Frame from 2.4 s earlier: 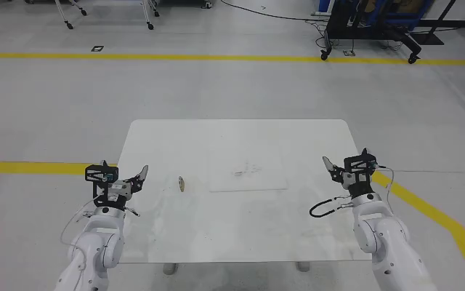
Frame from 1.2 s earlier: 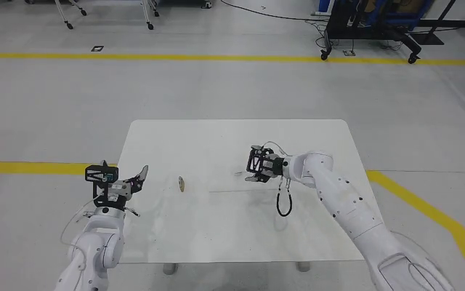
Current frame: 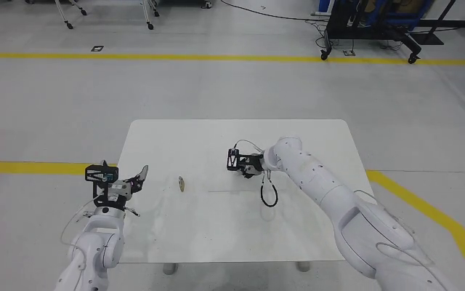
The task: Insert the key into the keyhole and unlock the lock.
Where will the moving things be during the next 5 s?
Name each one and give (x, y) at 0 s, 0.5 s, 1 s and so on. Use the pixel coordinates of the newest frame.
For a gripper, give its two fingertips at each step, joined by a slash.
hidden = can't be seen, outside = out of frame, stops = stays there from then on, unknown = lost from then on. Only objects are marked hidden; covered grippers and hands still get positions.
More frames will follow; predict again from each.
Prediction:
small silver key: (239, 172) (234, 169) (247, 171) (249, 171) (243, 172) (235, 172) (234, 168) (233, 163) (232, 161) (231, 159) (235, 165)
robot's left gripper: (104, 162)/(151, 167) (104, 162)/(151, 167) (104, 162)/(151, 167) (112, 161)/(157, 167) (192, 175)/(204, 198) (206, 165)/(206, 189) (229, 160)/(229, 171) (230, 163)/(229, 168) (231, 167)/(231, 167) (229, 164)/(229, 164) (233, 167)/(233, 167)
robot's right gripper: (235, 171)/(235, 170) (232, 172)/(232, 172) (246, 172)/(246, 172) (249, 172)/(249, 172) (244, 169)/(244, 168) (237, 171)/(237, 170) (237, 166)/(237, 165) (233, 160)/(233, 159) (232, 159)/(232, 159) (235, 168)/(235, 155) (238, 173)/(238, 153)

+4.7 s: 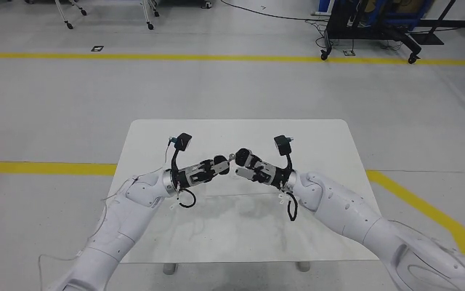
small silver key: (230, 159) (238, 170) (247, 186) (248, 189) (248, 189) (251, 186) (254, 183) (255, 179) stops
robot's left gripper: (229, 164)/(229, 164) (238, 174)/(238, 174) (245, 190)/(245, 190) (246, 192)/(246, 192) (246, 193)/(246, 193) (246, 191)/(246, 191) (235, 171)/(242, 187) (225, 158)/(236, 179) (148, 174)/(183, 194) (169, 177)/(191, 188) (175, 178)/(190, 185)
robot's right gripper: (238, 172)/(237, 154) (243, 182)/(247, 155) (256, 200)/(258, 171) (248, 193)/(250, 183) (247, 190)/(247, 189) (247, 191)/(247, 191) (254, 184)/(254, 183) (257, 177)/(257, 177) stops

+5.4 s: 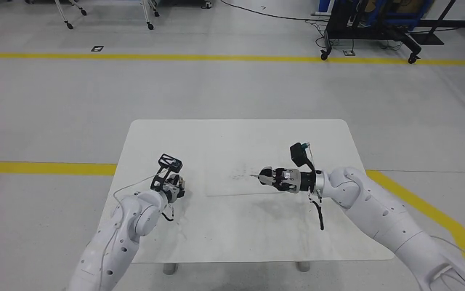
small silver key: (256, 176) (256, 176) (256, 176) (256, 176) (249, 168) (243, 160) (240, 153) (236, 149) (242, 149) (248, 153) (248, 158)
brass padlock: (182, 184) (183, 179) (184, 175) (185, 170) (209, 164) (220, 159) (224, 156) (227, 154) (230, 156) (229, 154) (230, 150)
robot's left gripper: (179, 180)/(186, 183) (179, 178)/(186, 181) (180, 176)/(180, 176) (185, 165)/(186, 165) (215, 161)/(215, 161) (219, 156)/(219, 156) (229, 154)/(229, 153) (234, 150)/(234, 149) (235, 152)/(236, 151) (234, 153)/(234, 153) (235, 148)/(235, 148)
robot's right gripper: (257, 177)/(257, 177) (257, 177)/(257, 177) (257, 177)/(257, 177) (257, 177)/(257, 177) (251, 169)/(251, 169) (246, 166)/(246, 166) (247, 148)/(247, 148) (237, 151)/(237, 151) (246, 145)/(246, 145) (250, 152)/(250, 151) (248, 155)/(248, 155)

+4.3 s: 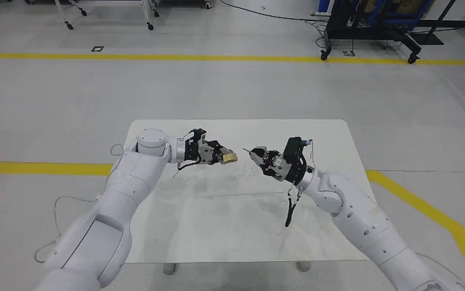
small silver key: (248, 151) (248, 156) (248, 161) (246, 163) (241, 164) (237, 164) (237, 163) (240, 161) (241, 160) (238, 161) (235, 164)
brass padlock: (228, 156) (230, 152) (231, 148) (231, 147) (231, 146) (231, 146) (232, 147) (233, 149) stops
robot's left gripper: (234, 153)/(234, 153) (235, 153)/(235, 153) (235, 143)/(235, 143) (235, 143)/(235, 142) (233, 143)/(234, 143) (235, 141)/(235, 140) (234, 141)/(234, 141) (235, 143)/(236, 143) stops
robot's right gripper: (249, 153)/(250, 152) (250, 151)/(250, 151) (250, 160)/(250, 160) (246, 163)/(246, 163) (243, 162)/(243, 162) (235, 164)/(235, 164) (240, 163)/(240, 163) (241, 161)/(241, 161) (240, 160)/(240, 160) (235, 162)/(235, 162) (234, 166)/(234, 165)

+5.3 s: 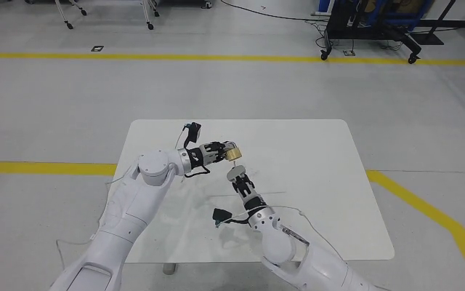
robot's left gripper: (236, 146)/(236, 146) (236, 146)/(236, 146) (236, 147)/(236, 147) (236, 150)/(236, 150) (233, 154)/(233, 154) (235, 160)/(235, 160) (235, 159)/(235, 158) (233, 146)/(233, 146) (234, 145)/(234, 145) (234, 149)/(234, 149) (236, 149)/(236, 149)
robot's right gripper: (233, 167)/(233, 167) (233, 166)/(233, 166) (234, 165)/(234, 165) (232, 166)/(232, 166) (233, 170)/(233, 169) (234, 172)/(234, 172) (241, 177)/(231, 166) (244, 180)/(231, 166) (235, 202)/(255, 157) (240, 208)/(257, 158) (236, 193)/(238, 183)

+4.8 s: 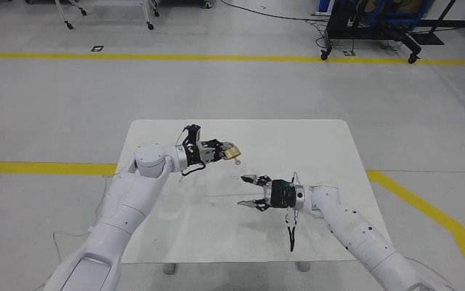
robot's right gripper: (239, 206)/(243, 174) (240, 182)/(240, 181) (241, 169)/(241, 168) (238, 176)/(238, 176) (237, 182)/(240, 167) (239, 181)/(258, 142) (240, 164)/(248, 148) (236, 160)/(241, 150) (236, 156)/(236, 155) (238, 157)/(239, 157) (238, 164)/(246, 152)

